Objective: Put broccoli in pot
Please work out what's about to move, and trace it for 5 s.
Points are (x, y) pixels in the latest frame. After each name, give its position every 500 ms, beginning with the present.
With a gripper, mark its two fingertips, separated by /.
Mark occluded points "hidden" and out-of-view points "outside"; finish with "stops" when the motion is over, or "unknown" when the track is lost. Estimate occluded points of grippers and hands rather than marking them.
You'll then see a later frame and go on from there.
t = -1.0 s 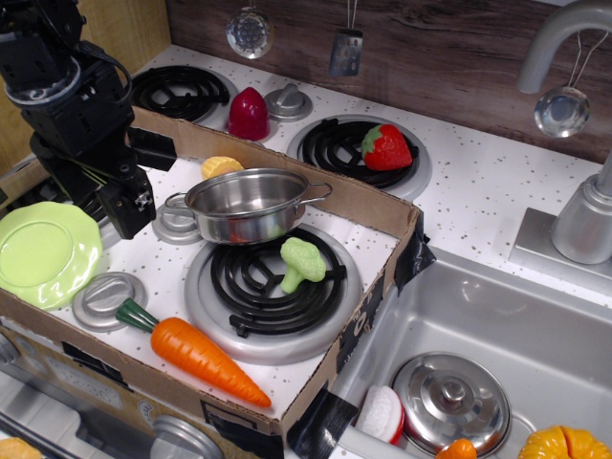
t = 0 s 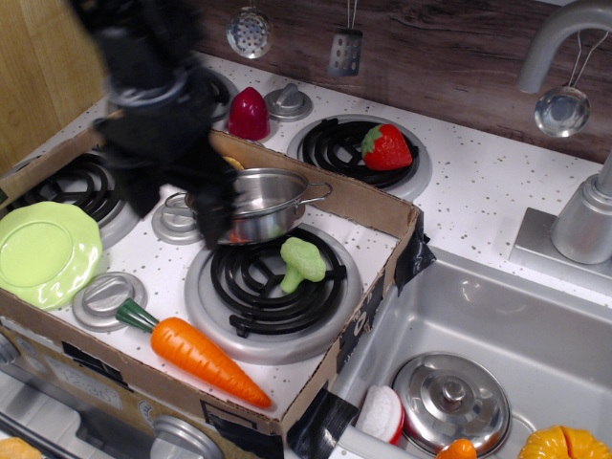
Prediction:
green toy broccoli: (301, 264) (301, 264) (301, 264) (301, 264) (301, 264) (301, 264) (307, 262) (290, 244) (262, 204) (226, 142) (234, 136)
black robot gripper: (142, 213)/(212, 248) (202, 213)/(280, 232) (241, 231)/(326, 233) (251, 243)/(334, 237) (260, 254)/(340, 249) (270, 275)/(347, 272) (281, 277)/(344, 274) (264, 259)/(320, 259) (234, 223)/(295, 224) (199, 159)/(255, 165) (210, 150)/(260, 160)

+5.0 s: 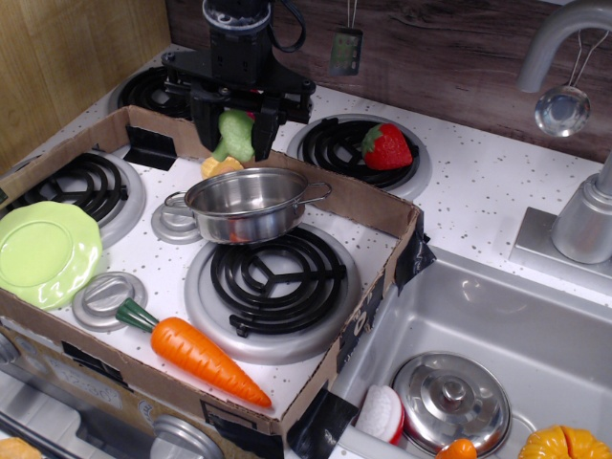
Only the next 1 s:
green toy broccoli: (234, 136) (251, 189) (246, 190)
yellow toy corn: (222, 171) (210, 167) (207, 167)
black robot gripper: (210, 150)/(260, 160) (189, 145)/(262, 161) (185, 146)/(259, 164)

